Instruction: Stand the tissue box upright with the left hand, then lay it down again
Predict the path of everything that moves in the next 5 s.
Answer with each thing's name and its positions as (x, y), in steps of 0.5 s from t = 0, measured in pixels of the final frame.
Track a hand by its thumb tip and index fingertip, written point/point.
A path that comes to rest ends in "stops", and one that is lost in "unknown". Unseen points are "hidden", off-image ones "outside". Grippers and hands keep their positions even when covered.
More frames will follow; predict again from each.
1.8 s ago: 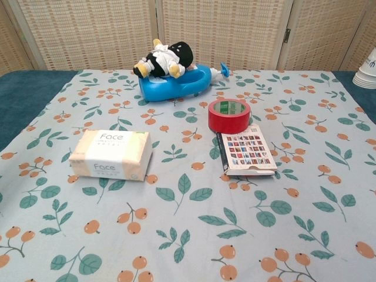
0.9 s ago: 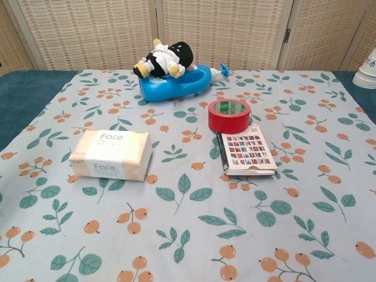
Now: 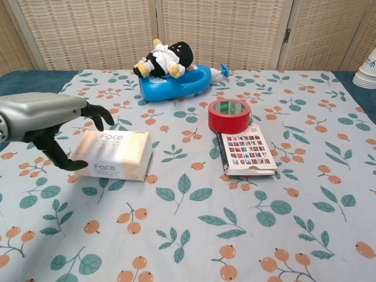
peach and white tissue pack: (112, 155) (112, 155) (112, 155) (112, 155) (109, 154) (131, 135) (148, 95) (119, 90) (116, 111) (111, 125) (106, 127)
left robot hand: (87, 164)/(112, 123) (108, 149)/(127, 98) (130, 161)/(150, 109) (129, 166)/(148, 122) (123, 170)/(142, 129) (143, 149)/(154, 106) (156, 99)/(146, 59) (125, 88)/(104, 58) (121, 110)/(102, 80) (116, 126)/(97, 90) (111, 127)/(89, 81)

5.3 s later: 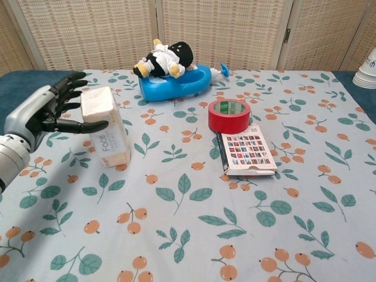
peach and white tissue pack: (106, 127) (106, 127) (106, 127) (106, 127) (106, 127) (106, 127) (106, 127) (105, 127) (117, 111) (147, 72) (142, 75)
left robot hand: (107, 123)/(85, 75) (90, 102)/(70, 42) (104, 103)/(103, 39) (120, 110)/(136, 52) (113, 115)/(132, 61) (104, 120)/(121, 68) (101, 124)/(116, 74) (98, 125)/(112, 82) (107, 108)/(114, 74) (131, 71)/(129, 36) (124, 81)/(112, 47)

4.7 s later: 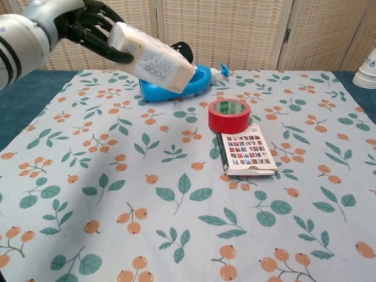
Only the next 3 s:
peach and white tissue pack: (151, 58) (136, 86) (133, 110) (130, 130) (128, 135) (121, 138) (119, 139)
left robot hand: (133, 59)/(125, 23) (117, 96)/(104, 63) (116, 121)/(104, 88) (112, 141)/(103, 108) (110, 148)/(92, 104) (105, 143)/(83, 95) (85, 107)/(65, 50)

